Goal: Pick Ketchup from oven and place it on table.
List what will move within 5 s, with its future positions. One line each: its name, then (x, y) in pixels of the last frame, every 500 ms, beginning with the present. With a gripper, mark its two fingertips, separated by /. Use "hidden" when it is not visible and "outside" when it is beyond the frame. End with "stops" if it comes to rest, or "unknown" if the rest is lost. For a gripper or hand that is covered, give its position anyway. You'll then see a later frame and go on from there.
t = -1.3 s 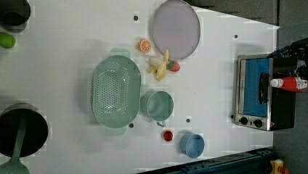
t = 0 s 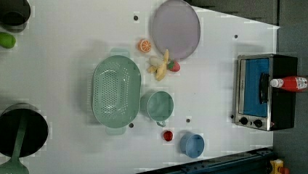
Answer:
red ketchup bottle: (292, 84) (292, 84) (291, 84) (291, 83) (293, 83) (300, 82) hidden (300, 70) (261, 82) (228, 88) (212, 89)
robot gripper: outside outside outside (296, 72)/(293, 94) (296, 75)/(292, 93) outside outside outside (244, 76)/(257, 91) (220, 81)/(230, 94) (217, 77)/(226, 92)

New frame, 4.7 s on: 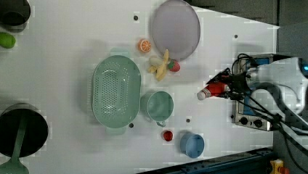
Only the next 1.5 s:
red ketchup bottle: (215, 89) (209, 89) (204, 89) (201, 89)
robot gripper: (207, 83)/(216, 96) (225, 72)/(234, 89) (242, 60)/(252, 81) (252, 54)/(262, 77)

